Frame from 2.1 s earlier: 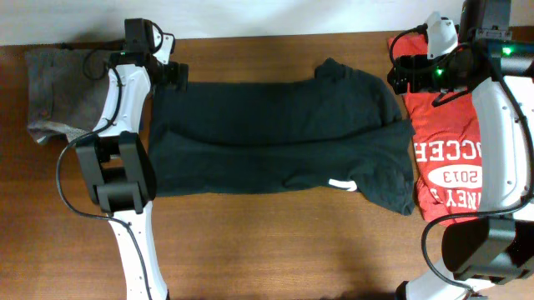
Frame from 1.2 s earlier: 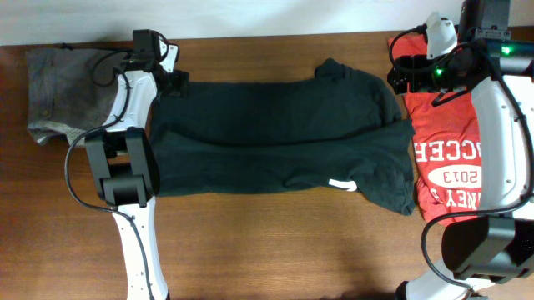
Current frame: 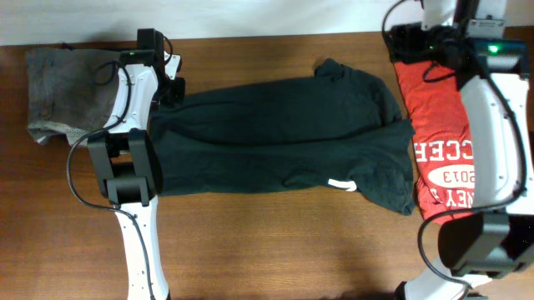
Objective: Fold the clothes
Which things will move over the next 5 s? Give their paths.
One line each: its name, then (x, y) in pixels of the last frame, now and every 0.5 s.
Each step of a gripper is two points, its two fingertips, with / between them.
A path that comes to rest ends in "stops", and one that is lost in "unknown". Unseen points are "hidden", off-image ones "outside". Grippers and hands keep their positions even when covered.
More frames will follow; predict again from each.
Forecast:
dark green t-shirt: (284, 137) (284, 137) (284, 137) (284, 137) (284, 137) (283, 140) (281, 146) stops
robot's left gripper: (174, 100)/(174, 100) (185, 84)/(185, 84) stops
robot's right gripper: (380, 35)/(416, 28) (324, 58)/(354, 48) (311, 70)/(336, 63) (318, 62)/(341, 57) (328, 64)/(332, 63) (342, 56)/(344, 56) (362, 116)/(363, 116) (358, 116)/(379, 117) (329, 117)/(348, 113) (348, 100)/(364, 99) (345, 107)/(358, 106)

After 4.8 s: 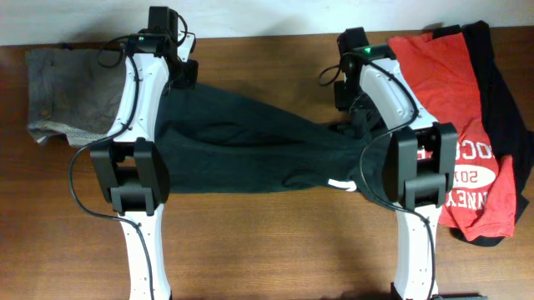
dark green t-shirt: (279, 148) (279, 148) (279, 148) (279, 148) (279, 148) (279, 148) (278, 140) (275, 131) (272, 112) (276, 114) (278, 107)
robot's left gripper: (183, 81)/(183, 81) (183, 81)/(183, 81) (183, 81)/(183, 81) (183, 80)/(183, 80) (183, 80)/(183, 80) (183, 80)/(183, 80) (183, 80)/(183, 80) (170, 71)/(170, 71) (154, 54)/(154, 54) (156, 62)/(156, 62) (156, 62)/(156, 62)
robot's right gripper: (346, 106)/(362, 105) (351, 106)/(354, 106) (368, 88)/(368, 88) (360, 87)/(378, 86) (359, 96)/(376, 95) (366, 99)/(370, 99) (371, 71)/(371, 71) (393, 54)/(393, 54) (403, 68)/(404, 68) (407, 53)/(407, 53) (402, 47)/(402, 47)

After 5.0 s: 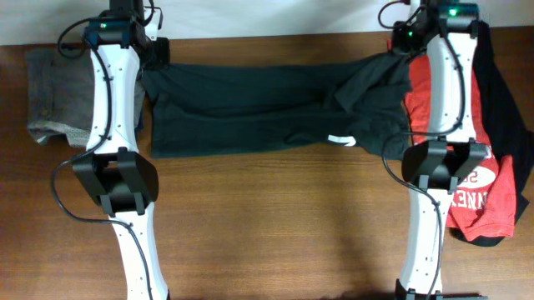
dark green t-shirt: (278, 107) (276, 108) (276, 108) (276, 108) (276, 108) (275, 107) (276, 107) (281, 111) (286, 115) stops
robot's left gripper: (156, 62)/(156, 62) (156, 61)/(156, 61) (156, 61)/(156, 61) (156, 61)/(156, 61) (156, 61)/(156, 61) (153, 56)/(153, 56) (149, 60)/(149, 60) (153, 74)/(153, 74) (160, 92)/(160, 92) (152, 100)/(167, 101) (143, 88)/(170, 89)
robot's right gripper: (402, 47)/(402, 47) (378, 58)/(398, 59) (324, 64)/(344, 62) (328, 93)/(348, 88) (337, 81)/(337, 81) (376, 59)/(376, 59) (398, 74)/(398, 74) (399, 78)/(399, 78) (394, 100)/(394, 100) (387, 102)/(406, 106) (382, 94)/(399, 98)

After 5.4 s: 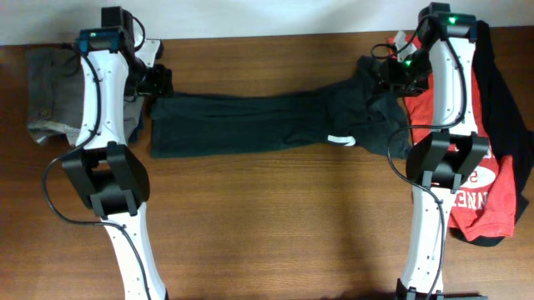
dark green t-shirt: (288, 117) (288, 117) (288, 117) (288, 117) (288, 117) (288, 117) (283, 115) (264, 112) (265, 111) (287, 113) (294, 114)
robot's left gripper: (147, 93)/(173, 94) (166, 106)/(176, 107) (174, 130)/(174, 130) (164, 123)/(181, 123) (153, 123)/(170, 123) (167, 131)/(167, 131) (157, 120)/(157, 120) (130, 90)/(131, 90) (157, 77)/(158, 77) (211, 79)/(212, 79) (264, 95)/(264, 95)
robot's right gripper: (373, 92)/(391, 95) (370, 92)/(388, 94) (370, 91)/(388, 93) (370, 91)/(389, 94) (369, 91)/(389, 94) (369, 91)/(389, 94) (369, 93)/(389, 96) (366, 96)/(369, 97) (325, 118)/(325, 118) (330, 120)/(330, 120) (331, 119)/(331, 119)

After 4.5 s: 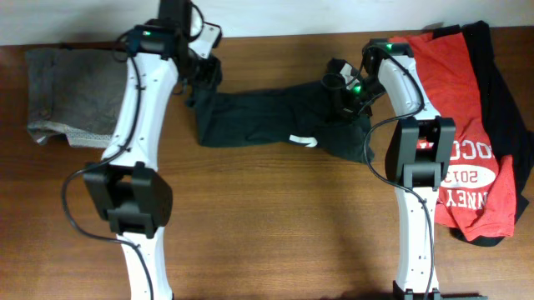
robot's left gripper: (211, 79)/(212, 79) (264, 95)/(264, 95) (265, 92)/(296, 108) (229, 79)/(261, 97) (243, 96)/(264, 121) (255, 107)/(267, 124) (265, 124)/(274, 138) (273, 150)/(281, 160) (282, 129)/(290, 139) (235, 65)/(258, 78) (207, 62)/(231, 72)
robot's right gripper: (330, 120)/(330, 120) (331, 119)/(331, 119) (331, 119)/(331, 119) (332, 104)/(333, 105) (349, 66)/(361, 69) (357, 68)/(369, 71) (358, 69)/(370, 72) (359, 69)/(370, 72) (359, 68)/(371, 71) (325, 63)/(345, 63) (285, 87)/(310, 82)

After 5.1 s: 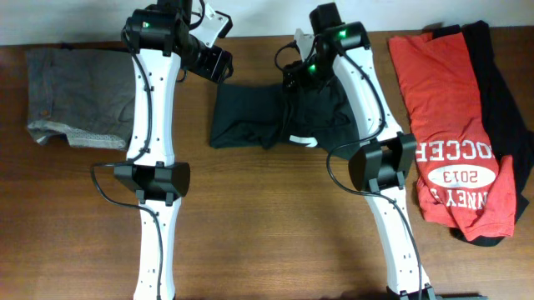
robot's left gripper: (207, 62)/(231, 72) (206, 64)/(231, 74) (206, 64)/(231, 74) (203, 64)/(228, 74) (199, 64)/(225, 74) (199, 66)/(225, 77) (199, 66)/(225, 77) (198, 66)/(226, 77) stops
robot's right gripper: (283, 89)/(308, 83) (291, 83)/(291, 83) (296, 55)/(297, 54) (300, 91)/(329, 89) (282, 109)/(300, 106) (288, 110)/(306, 108) (289, 122)/(306, 121) (294, 123)/(295, 123) (306, 131)/(307, 131) (313, 129)/(313, 129) (309, 132)/(324, 132)

